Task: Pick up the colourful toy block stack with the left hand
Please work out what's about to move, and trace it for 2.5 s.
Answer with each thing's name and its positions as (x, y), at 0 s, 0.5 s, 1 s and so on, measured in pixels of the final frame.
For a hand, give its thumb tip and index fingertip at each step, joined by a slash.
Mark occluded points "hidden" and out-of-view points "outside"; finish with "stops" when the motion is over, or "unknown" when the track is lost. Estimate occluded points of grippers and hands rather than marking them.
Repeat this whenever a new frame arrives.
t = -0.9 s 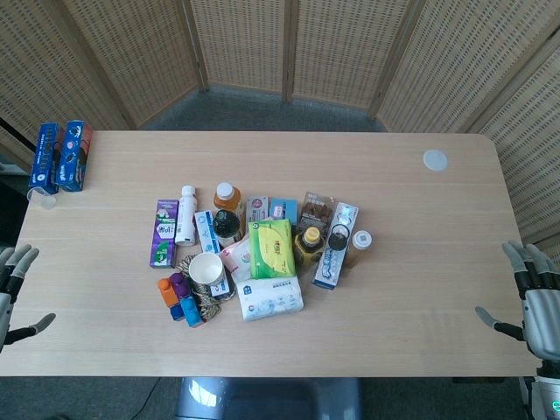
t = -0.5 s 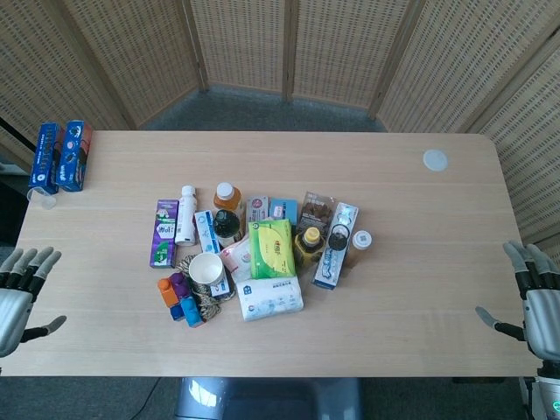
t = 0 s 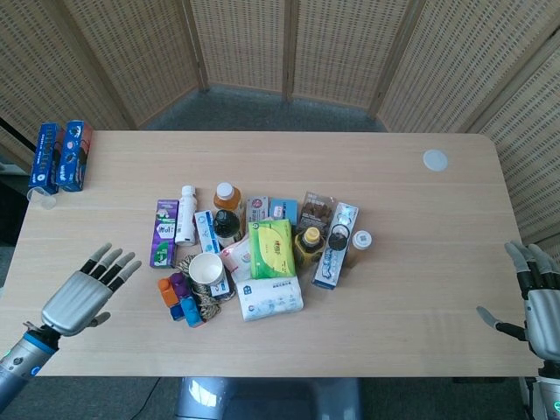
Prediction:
colourful toy block stack: (181, 300) (181, 300) (181, 300) (181, 301) (176, 295) (168, 268)
left robot hand: (109, 314)/(140, 262) (141, 312)/(178, 272) (158, 310)/(187, 277) (169, 307)/(188, 283) (162, 303)/(177, 280) (147, 281)/(162, 251)

